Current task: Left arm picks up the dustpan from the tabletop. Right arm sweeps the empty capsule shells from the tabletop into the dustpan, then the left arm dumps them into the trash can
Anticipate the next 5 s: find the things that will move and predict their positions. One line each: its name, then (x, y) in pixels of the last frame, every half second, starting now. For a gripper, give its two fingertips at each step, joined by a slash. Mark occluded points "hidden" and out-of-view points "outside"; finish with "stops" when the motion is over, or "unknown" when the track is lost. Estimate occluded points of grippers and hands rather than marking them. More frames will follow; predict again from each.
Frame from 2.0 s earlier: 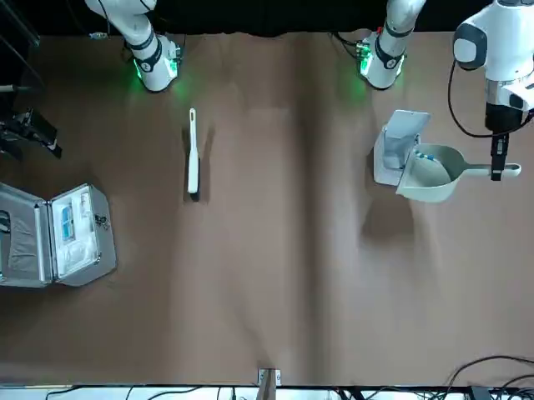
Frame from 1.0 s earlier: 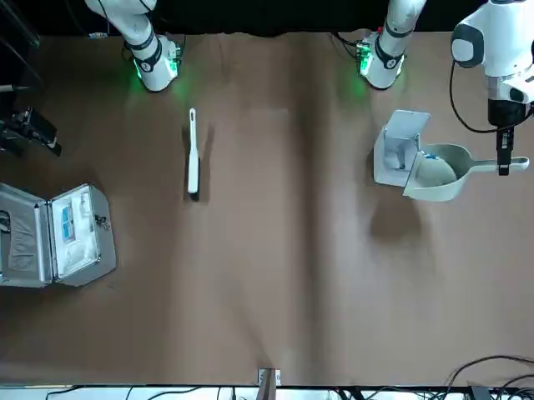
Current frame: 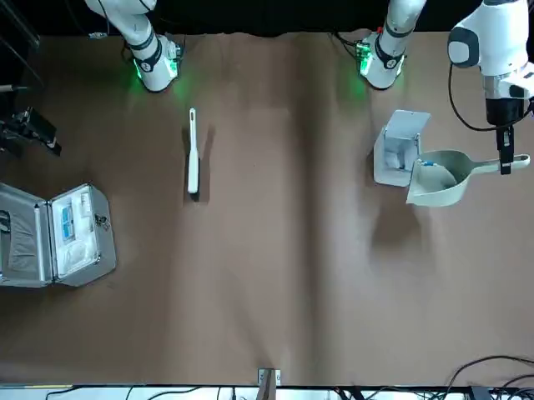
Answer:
pale green dustpan: (450, 177) (450, 174) (451, 172) (451, 171) (448, 171) (446, 170) (445, 169) (444, 169) (442, 168) (436, 165) (440, 165)
right gripper: (506, 174)/(505, 161) (507, 171)/(505, 157) (507, 168)/(506, 154) (506, 167)/(504, 154) (503, 168)/(501, 154) (500, 168)/(498, 155) (498, 168)/(497, 155) (497, 169)/(496, 156) (495, 170)/(494, 157) (489, 173)/(489, 160) (496, 183)/(499, 170)

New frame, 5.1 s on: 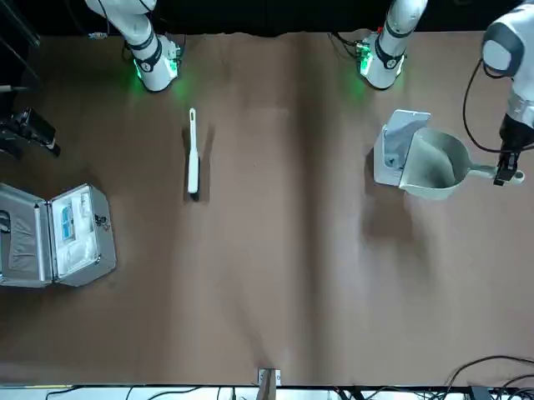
pale green dustpan: (441, 165) (456, 171) (457, 189) (457, 207) (454, 223) (450, 234) (445, 238) stops
right gripper: (497, 185)/(501, 172) (511, 200)/(514, 187) (508, 213)/(511, 199) (504, 225)/(507, 212) (496, 237)/(499, 224) (494, 242)/(495, 230) (488, 243)/(489, 232) (494, 256)/(491, 227) (506, 253)/(500, 234) (506, 238)/(500, 229) (491, 215)/(486, 207)

